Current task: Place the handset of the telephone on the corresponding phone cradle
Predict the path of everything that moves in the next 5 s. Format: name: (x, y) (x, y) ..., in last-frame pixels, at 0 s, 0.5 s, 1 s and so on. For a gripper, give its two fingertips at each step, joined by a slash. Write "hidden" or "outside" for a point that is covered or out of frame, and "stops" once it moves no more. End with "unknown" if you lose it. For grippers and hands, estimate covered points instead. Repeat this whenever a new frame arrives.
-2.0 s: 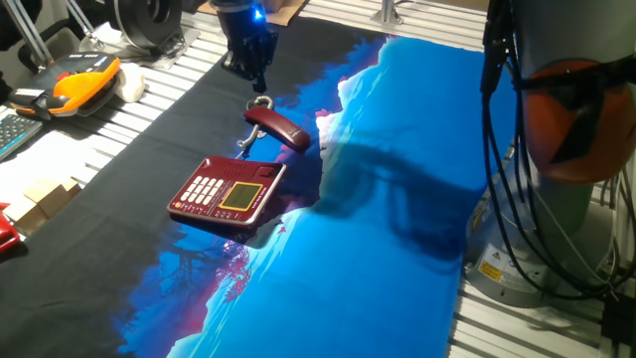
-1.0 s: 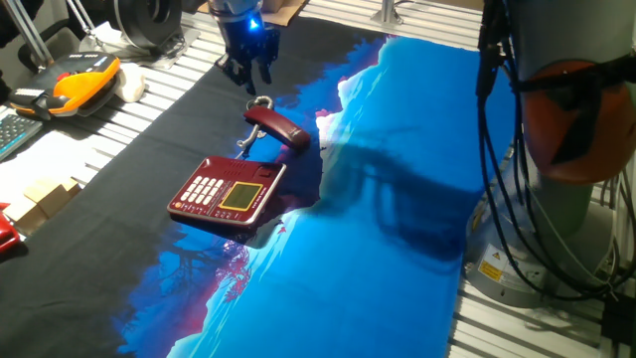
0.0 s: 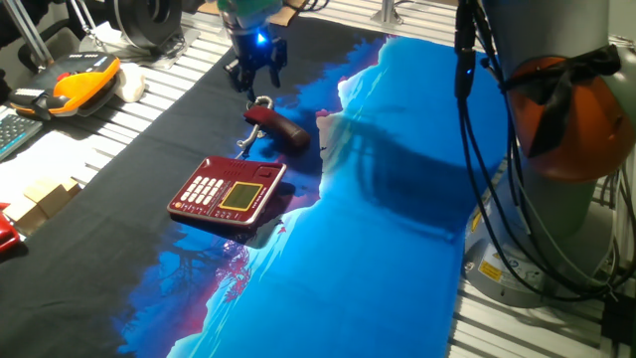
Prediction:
dark red telephone handset: (277, 128) (277, 128) (277, 128) (277, 128) (277, 128) (277, 128) (277, 128) (276, 129) (275, 123) (266, 113) (248, 113)
black two-finger gripper: (252, 101)/(278, 87) (256, 108)/(284, 92) (261, 118)/(289, 103) (261, 125)/(290, 108) (261, 128)/(289, 111) (261, 129)/(288, 113) (265, 133)/(290, 118) (267, 132)/(285, 121) (266, 125)/(283, 115) (257, 116)/(275, 106) (239, 116)/(258, 106)

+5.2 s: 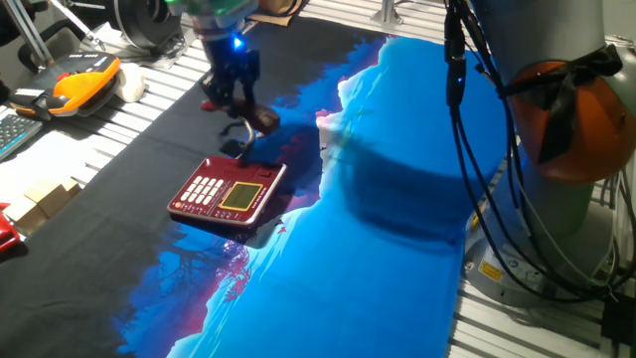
dark red telephone handset: (241, 112) (233, 135) (235, 149) (237, 159) (240, 163) stops
black two-finger gripper: (233, 116)/(251, 106) (224, 138)/(243, 127) (226, 154)/(245, 140) (229, 165)/(247, 149) (232, 168)/(248, 152) stops

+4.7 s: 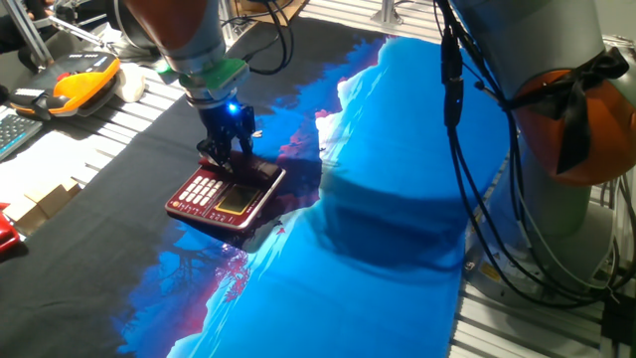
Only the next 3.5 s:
black two-finger gripper: (230, 172)/(248, 156) (229, 172)/(248, 156) (229, 172)/(248, 156) (229, 172)/(248, 156) (225, 174)/(251, 153) (225, 157)/(254, 135) (243, 124)/(261, 110) (262, 94)/(268, 89)

